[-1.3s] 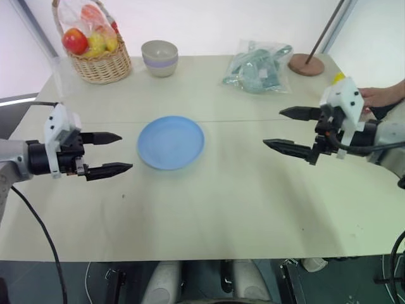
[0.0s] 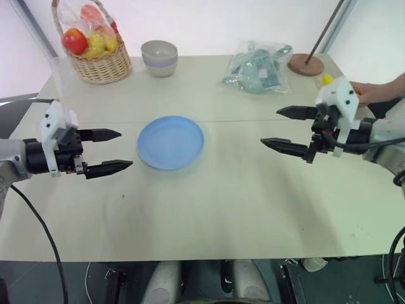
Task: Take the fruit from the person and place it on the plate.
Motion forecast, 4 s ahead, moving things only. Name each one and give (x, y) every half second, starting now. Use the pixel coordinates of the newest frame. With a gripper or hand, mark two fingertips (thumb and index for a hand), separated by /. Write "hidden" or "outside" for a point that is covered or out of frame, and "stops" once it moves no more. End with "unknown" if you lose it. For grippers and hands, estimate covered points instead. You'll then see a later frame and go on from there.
yellow banana: (342, 90) (298, 68) (243, 40) (234, 36) (236, 35) (236, 34) (212, 63) (172, 112) (163, 129)
left gripper: (121, 135)/(133, 163) (122, 123)/(136, 150) (122, 108)/(141, 135) (124, 107)/(143, 133) (127, 109)/(146, 135) (128, 110)/(146, 136) (122, 113)/(140, 139) (111, 125)/(128, 152) (107, 134)/(124, 161)
right gripper: (276, 112)/(260, 140) (275, 106)/(258, 133) (274, 97)/(255, 125) (257, 63)/(233, 78) (241, 39)/(216, 45) (233, 37)/(214, 42) (210, 70)/(196, 77) (172, 119)/(162, 128) (163, 131)/(153, 144)
person's hand: (346, 87)/(350, 101) (299, 53)/(311, 65) (241, 11)/(262, 21) (230, 4)/(253, 13) (231, 3)/(255, 10) (230, 4)/(256, 8) (307, 51)/(317, 59) outside outside

